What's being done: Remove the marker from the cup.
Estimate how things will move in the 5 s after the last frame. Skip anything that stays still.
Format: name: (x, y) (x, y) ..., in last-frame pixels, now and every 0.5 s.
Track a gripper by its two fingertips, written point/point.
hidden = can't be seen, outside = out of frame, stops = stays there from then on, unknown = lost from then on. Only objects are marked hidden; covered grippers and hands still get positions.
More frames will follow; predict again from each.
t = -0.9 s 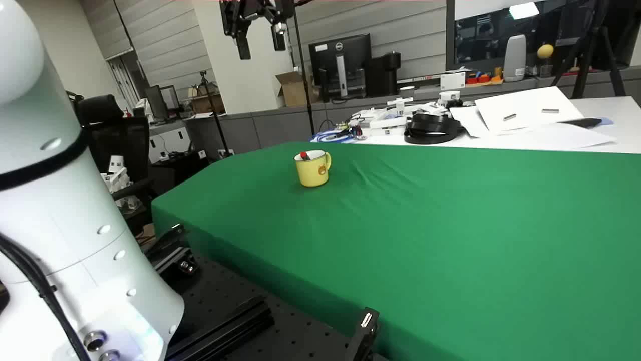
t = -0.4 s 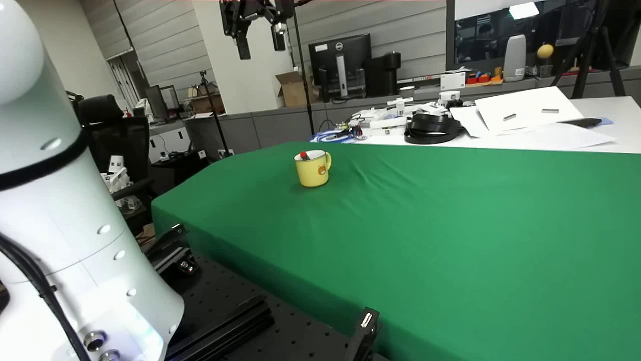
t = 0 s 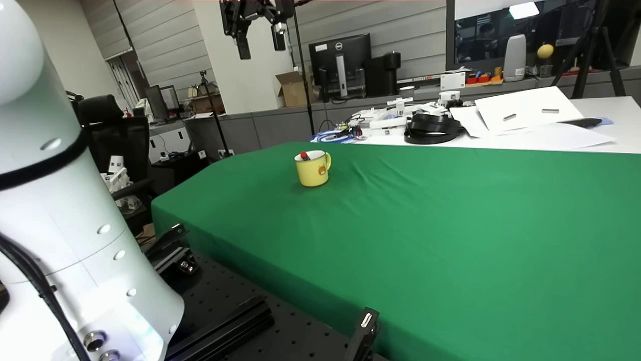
gripper: (280, 50)/(249, 58) (285, 48)/(251, 58) (303, 38)/(267, 52) (310, 62)/(274, 71) (313, 73)/(278, 81) (313, 83)/(278, 89) (316, 125)/(282, 127) (313, 143)/(281, 145) (311, 151)/(280, 152) (311, 158)/(285, 158) (308, 159)/(298, 160)

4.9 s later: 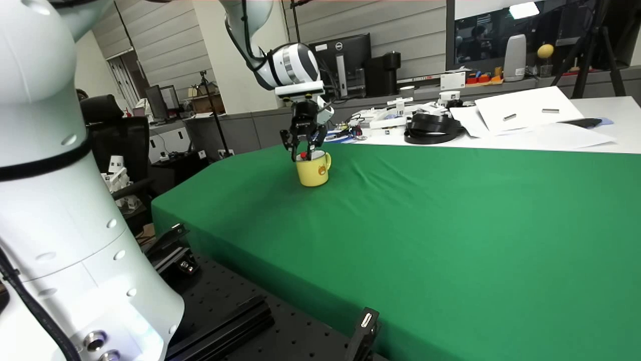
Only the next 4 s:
red-capped marker: (312, 167) (311, 165) (311, 145) (315, 121) (332, 119) (359, 138) (372, 153) (373, 158) (373, 158)
gripper: (309, 159)/(295, 160) (306, 157)/(299, 158) (305, 134)/(298, 136) (301, 98)/(293, 100) (327, 112)/(321, 114) (357, 140)/(351, 141) (367, 158)/(361, 159) (368, 141)/(350, 144) (361, 108)/(336, 114)

